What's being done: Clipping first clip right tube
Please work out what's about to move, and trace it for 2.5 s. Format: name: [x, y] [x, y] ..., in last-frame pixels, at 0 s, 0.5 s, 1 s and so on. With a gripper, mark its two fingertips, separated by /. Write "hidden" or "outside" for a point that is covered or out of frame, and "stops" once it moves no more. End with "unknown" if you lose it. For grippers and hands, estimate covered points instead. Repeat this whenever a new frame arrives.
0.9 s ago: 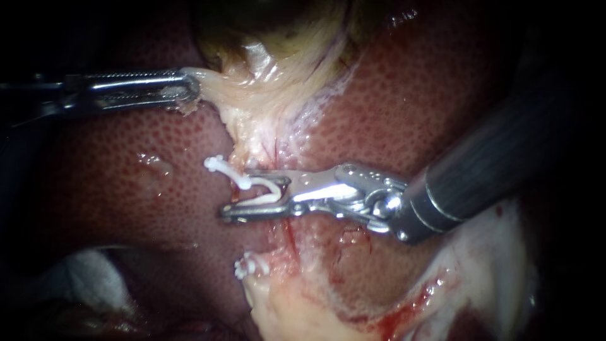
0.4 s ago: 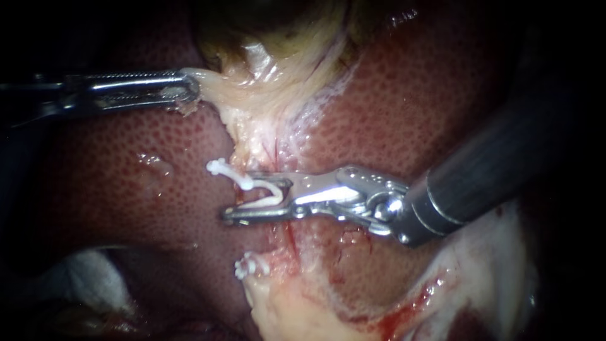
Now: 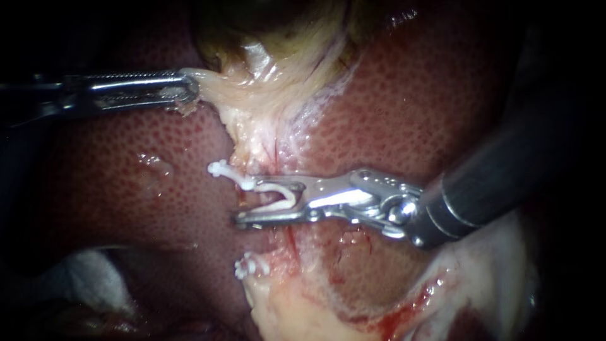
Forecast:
white surgical clip: [274, 198] [316, 203] [323, 219] [309, 232] [294, 245] [283, 256]
right gripper: [248, 181]/[235, 222] [286, 187]/[276, 226] [297, 202]/[289, 242] [284, 218]/[277, 256] [272, 234]/[264, 270] [261, 246]/[255, 280]

